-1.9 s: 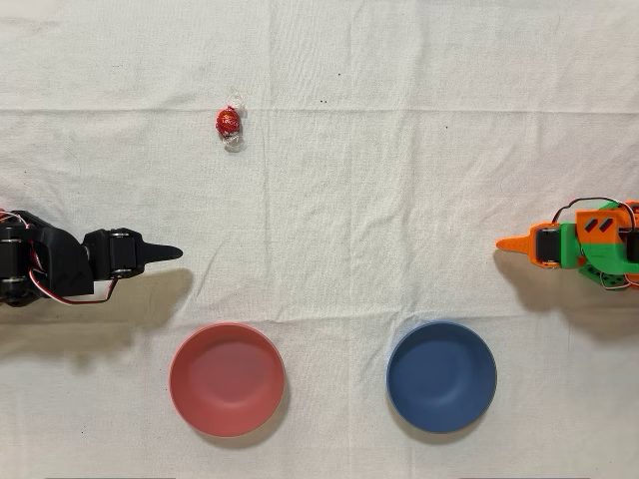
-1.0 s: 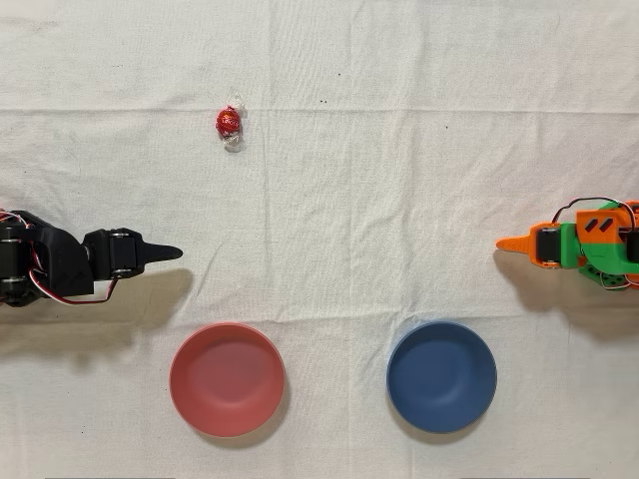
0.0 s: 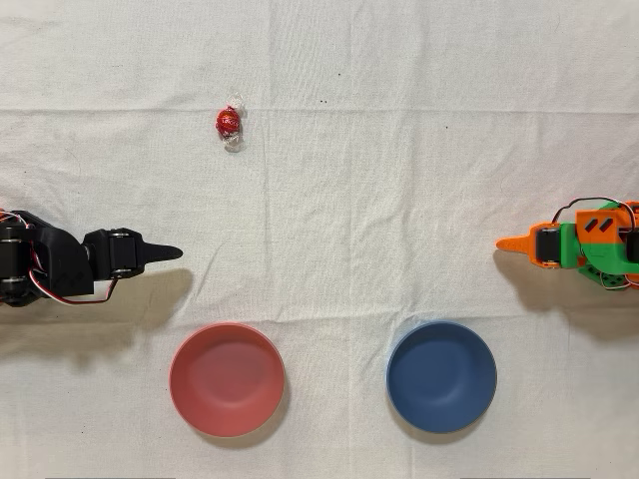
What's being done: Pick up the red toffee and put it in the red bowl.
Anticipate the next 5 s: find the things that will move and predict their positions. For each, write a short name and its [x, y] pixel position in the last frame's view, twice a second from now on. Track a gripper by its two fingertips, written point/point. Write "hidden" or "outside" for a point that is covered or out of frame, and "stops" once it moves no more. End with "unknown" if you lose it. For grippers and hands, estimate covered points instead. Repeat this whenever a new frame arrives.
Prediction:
gripper: [179, 253]/[179, 253] [179, 253]/[179, 253] [173, 256]/[173, 256] [167, 255]/[167, 255] [176, 211]/[176, 211] [177, 146]/[177, 146] [196, 131]/[196, 131] [194, 112]/[194, 112] [204, 110]/[210, 104] [204, 114]/[237, 78] [209, 125]/[240, 90]

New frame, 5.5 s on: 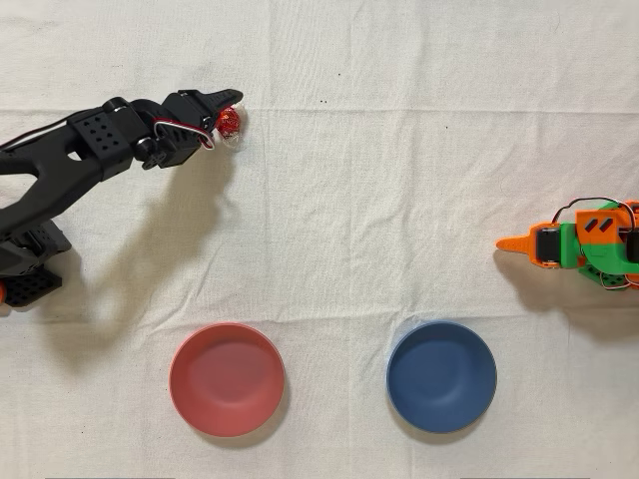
red wrapped toffee: [230, 123] [230, 123] [230, 123] [230, 123] [228, 124] [226, 145] [241, 189] [253, 241] [249, 307] [236, 353] [222, 382]
gripper: [215, 128]/[243, 96] [223, 133]/[252, 101] [226, 130]/[251, 103] [226, 131]/[240, 116] [226, 131]/[239, 117] [221, 148]/[236, 134] [235, 189]/[251, 177] [251, 248]/[269, 239] [243, 311]/[262, 307] [219, 384]/[237, 387] [211, 388]/[229, 392]

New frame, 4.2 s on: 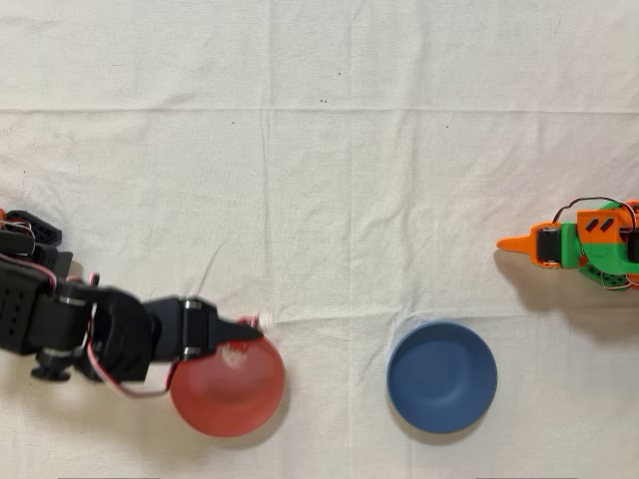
red wrapped toffee: [244, 335] [230, 365] [222, 389] [232, 390] [243, 392] [240, 387] stops
gripper: [238, 342]/[257, 341] [209, 391]/[228, 395] [216, 388]/[234, 391] [225, 385]/[243, 388] [222, 392]/[249, 399] [221, 392]/[259, 402] [210, 386]/[244, 397] [187, 322]/[208, 326] [170, 257]/[172, 257] [173, 243]/[173, 243] [173, 243]/[173, 243]

